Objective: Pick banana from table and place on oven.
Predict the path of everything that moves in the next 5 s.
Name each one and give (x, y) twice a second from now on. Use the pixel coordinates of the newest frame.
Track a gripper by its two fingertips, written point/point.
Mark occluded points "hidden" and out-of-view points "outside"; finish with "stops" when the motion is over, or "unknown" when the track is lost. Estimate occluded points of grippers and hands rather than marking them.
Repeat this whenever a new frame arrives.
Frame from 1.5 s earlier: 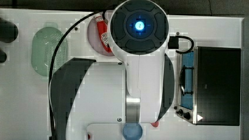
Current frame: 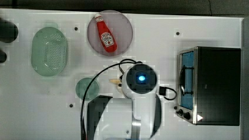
peeled toy banana: (121, 84) hidden hidden hidden hidden (119, 74) (141, 68) (174, 67) (200, 76) (226, 85) hidden
gripper: (140, 102)/(127, 85) (131, 92)/(119, 78) (126, 95)/(115, 83) (123, 91)/(115, 83) (119, 86)/(115, 82) (121, 81)/(116, 76) (134, 77)/(127, 69) (177, 82)/(171, 74) (212, 88)/(206, 81) (231, 97)/(222, 92) (231, 95)/(213, 86)

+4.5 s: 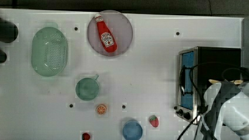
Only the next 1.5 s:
peeled toy banana: (226, 85) hidden hidden (219, 89)
gripper: (231, 97)/(223, 91) (231, 95)/(214, 86) (234, 93)/(213, 83) (240, 90)/(215, 74)

